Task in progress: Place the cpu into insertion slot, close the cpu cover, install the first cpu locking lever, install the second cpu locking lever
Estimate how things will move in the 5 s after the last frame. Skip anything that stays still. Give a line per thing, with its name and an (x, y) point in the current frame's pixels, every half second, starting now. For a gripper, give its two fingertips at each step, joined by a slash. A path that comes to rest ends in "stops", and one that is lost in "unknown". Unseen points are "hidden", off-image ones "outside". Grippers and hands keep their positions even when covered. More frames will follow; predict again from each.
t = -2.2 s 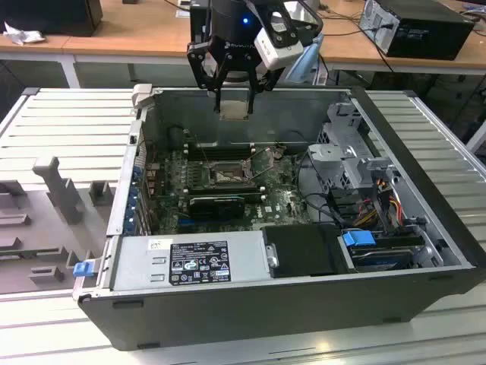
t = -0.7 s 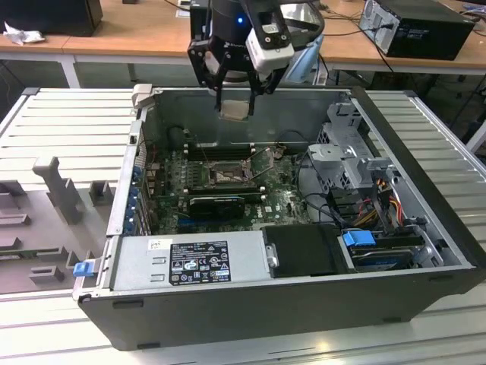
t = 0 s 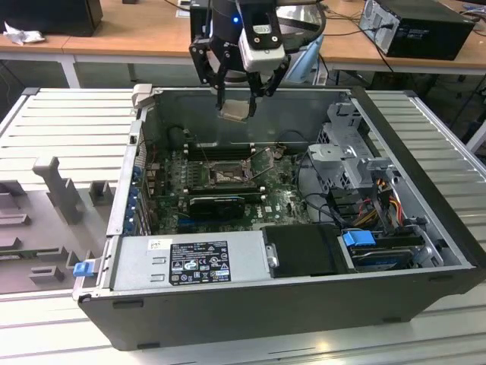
gripper: (249, 124)/(223, 118) (250, 124)/(224, 118) (250, 125)/(225, 117) (250, 126)/(226, 117) (251, 126)/(227, 117) (251, 127)/(228, 117) (251, 128)/(230, 116) stops

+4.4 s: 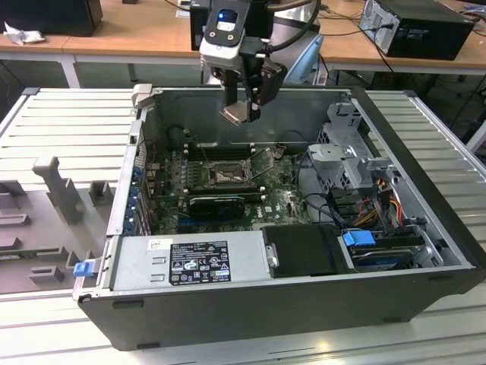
square silver CPU: (240, 112) (240, 112) (240, 112) (240, 113) (240, 113) (241, 114) (241, 115) (242, 117) (242, 118) (242, 121) (241, 125)
gripper: (251, 130)/(232, 117) (251, 131)/(233, 117) (250, 132)/(234, 117) (250, 132)/(235, 117) (250, 133)/(236, 118) (249, 134)/(237, 118) (248, 135)/(239, 119) (246, 136)/(241, 119) (246, 138)/(241, 121) (245, 141)/(241, 124) (244, 145)/(240, 129)

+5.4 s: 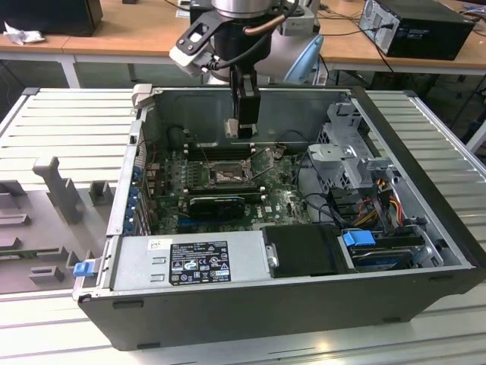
square silver CPU: (241, 128) (240, 132) (239, 137) (239, 142) (238, 146) (237, 150) (236, 151) (235, 153) (233, 155) stops
gripper: (244, 149)/(240, 132) (244, 153)/(239, 137) (243, 158)/(239, 141) (243, 162)/(239, 145) (242, 167)/(238, 150) (241, 170)/(237, 153) (240, 171)/(236, 154) (238, 172)/(235, 156) (237, 175)/(234, 158) (236, 177)/(233, 160) (235, 179)/(232, 163)

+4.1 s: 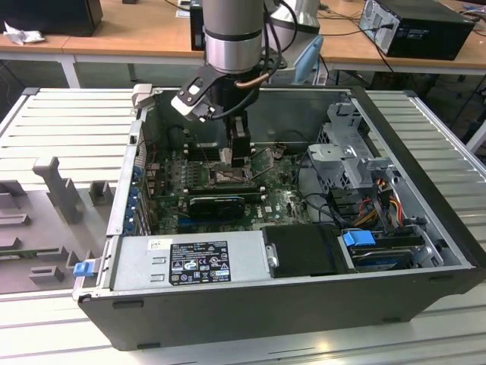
square silver CPU: (233, 156) (233, 158) (232, 159) (232, 161) (231, 163) (231, 164) (230, 166) (229, 168) stops
gripper: (237, 175)/(233, 159) (236, 177)/(233, 161) (235, 179)/(232, 163) (235, 180)/(231, 164) (234, 180)/(230, 165) (233, 181)/(229, 165) (231, 183)/(228, 168) (231, 186)/(228, 170) stops

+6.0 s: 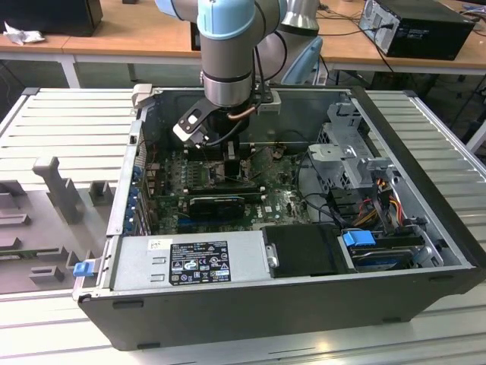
gripper: (230, 190)/(228, 174) (230, 190)/(228, 174) (231, 191)/(228, 173) (231, 189)/(228, 171) (231, 187)/(229, 171) (230, 180)/(229, 177) (230, 178)/(230, 178) (230, 177)/(230, 177) (230, 175)/(230, 175) (231, 172)/(231, 172) (236, 169)/(236, 168)

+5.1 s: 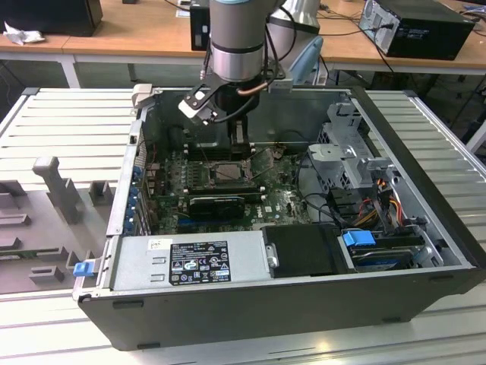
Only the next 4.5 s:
gripper: (236, 166)/(236, 166) (237, 162)/(237, 162) (245, 162)/(245, 161) (253, 161)/(253, 161) (259, 161)/(259, 161) (265, 161)/(265, 161) (272, 161)/(272, 160) (279, 161)/(279, 160) (283, 162)/(283, 161) (282, 166)/(282, 166)

